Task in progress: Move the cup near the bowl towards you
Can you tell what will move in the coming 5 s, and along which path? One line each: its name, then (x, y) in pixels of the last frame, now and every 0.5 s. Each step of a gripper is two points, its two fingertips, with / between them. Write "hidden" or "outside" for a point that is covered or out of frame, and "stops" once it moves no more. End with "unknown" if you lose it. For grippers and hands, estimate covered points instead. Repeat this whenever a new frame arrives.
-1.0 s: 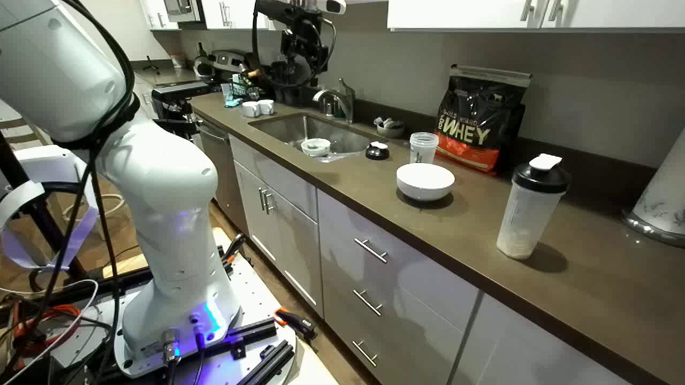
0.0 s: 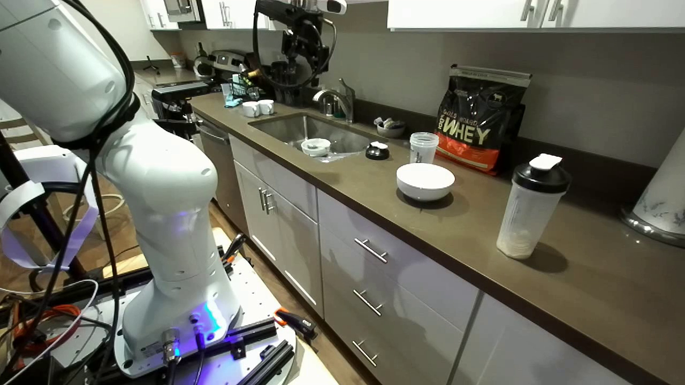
gripper: (314, 86)/(293, 74) (338, 93)/(317, 83) (377, 97)/(355, 91) (402, 112)/(381, 106) (406, 113)/(386, 108) (425, 121)/(405, 116) (443, 129)/(423, 123) (444, 135)/(426, 130) (438, 145)/(428, 142) (433, 150)/(427, 148) (430, 147)/(428, 146)

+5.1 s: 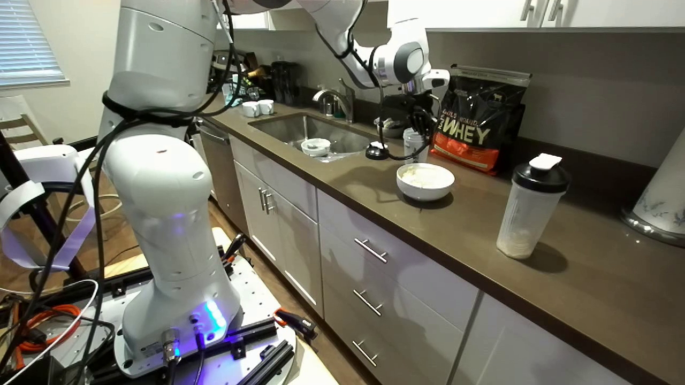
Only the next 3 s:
translucent plastic shaker cup: (416, 151) (405, 138) (385, 134) (366, 142) (356, 154) (354, 161) (354, 163)
gripper: (428, 145)/(426, 144) (418, 130)/(416, 130) (397, 127)/(395, 127) (378, 136)/(376, 135) (368, 148)/(366, 148) (366, 155)/(364, 154) (372, 153)/(360, 149)

